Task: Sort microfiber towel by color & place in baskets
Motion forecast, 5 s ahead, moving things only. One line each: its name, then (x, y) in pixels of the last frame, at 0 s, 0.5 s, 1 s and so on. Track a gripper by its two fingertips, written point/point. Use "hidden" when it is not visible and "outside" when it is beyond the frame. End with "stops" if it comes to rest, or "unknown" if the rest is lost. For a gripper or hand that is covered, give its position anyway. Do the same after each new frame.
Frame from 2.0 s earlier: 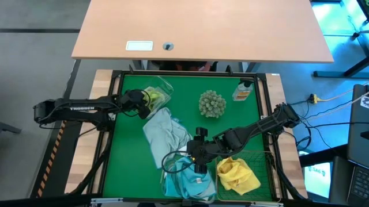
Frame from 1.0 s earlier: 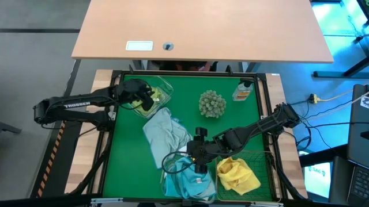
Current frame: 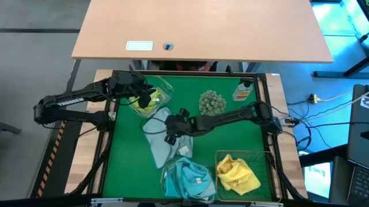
pale blue-grey towel: (167, 137) (167, 138) (167, 138) (167, 139) (167, 139) (169, 137) (172, 127) (177, 131) (185, 146) (193, 167) (193, 182)
robot's left gripper: (153, 87)/(156, 90) (153, 87)/(156, 90) (153, 87)/(156, 90) (153, 87)/(156, 90) (153, 87)/(156, 90) (152, 86)/(154, 89) (141, 86)/(143, 89) (140, 94)/(141, 98) (149, 103)/(150, 108) (152, 111)/(152, 115) (152, 113)/(151, 117)
robot's right gripper: (166, 129)/(170, 122) (166, 127)/(170, 120) (168, 132)/(172, 125) (169, 130)/(170, 129) (169, 129)/(169, 128) (167, 125)/(168, 124) (171, 119)/(172, 118) (177, 117)/(177, 116) (187, 138)/(187, 136) (198, 158)/(198, 156) (199, 178)/(199, 177)

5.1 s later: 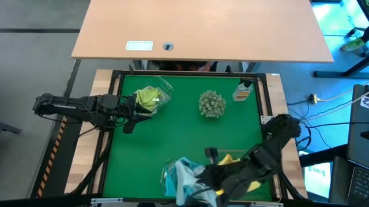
robot's left gripper: (152, 113)/(151, 118) (152, 114)/(151, 118) (152, 114)/(151, 118) (152, 114)/(151, 119) (152, 114)/(151, 119) (151, 114)/(151, 118) (147, 113)/(146, 118) (144, 112)/(143, 117) (138, 110)/(136, 115) (141, 113)/(139, 118) (148, 118)/(147, 123)
robot's right gripper: (197, 180)/(196, 178) (186, 181)/(186, 179) (180, 177)/(180, 176) (181, 178)/(181, 177) (181, 178)/(181, 177) (181, 179)/(181, 177) (182, 183)/(181, 177) (184, 184)/(183, 176) (194, 167)/(192, 159) (207, 148)/(204, 139) (215, 143)/(213, 134)

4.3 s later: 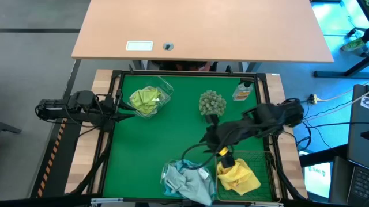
robot's left gripper: (136, 111)/(135, 116) (146, 117)/(145, 121) (150, 121)/(149, 125) (150, 121)/(149, 125) (150, 121)/(149, 125) (150, 121)/(149, 125) (149, 126)/(147, 131) (145, 126)/(143, 131) (141, 123)/(139, 128) stops
robot's right gripper: (202, 153)/(199, 143) (210, 144)/(208, 136) (221, 141)/(220, 133) (232, 134)/(230, 128) (240, 131)/(238, 124) (236, 130)/(235, 124) (238, 130)/(236, 123) (235, 132)/(234, 125) (234, 124)/(234, 117) (234, 115)/(236, 109) (236, 135)/(234, 128)

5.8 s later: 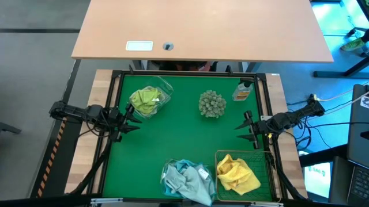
robot's left gripper: (141, 123)/(139, 128) (141, 123)/(139, 128) (141, 123)/(139, 128) (144, 118)/(144, 123) (145, 118)/(144, 123) (145, 118)/(144, 123) (145, 117)/(144, 122) (145, 112)/(145, 117) stops
robot's right gripper: (237, 137)/(235, 130) (235, 132)/(233, 125) (232, 121)/(232, 114) stops

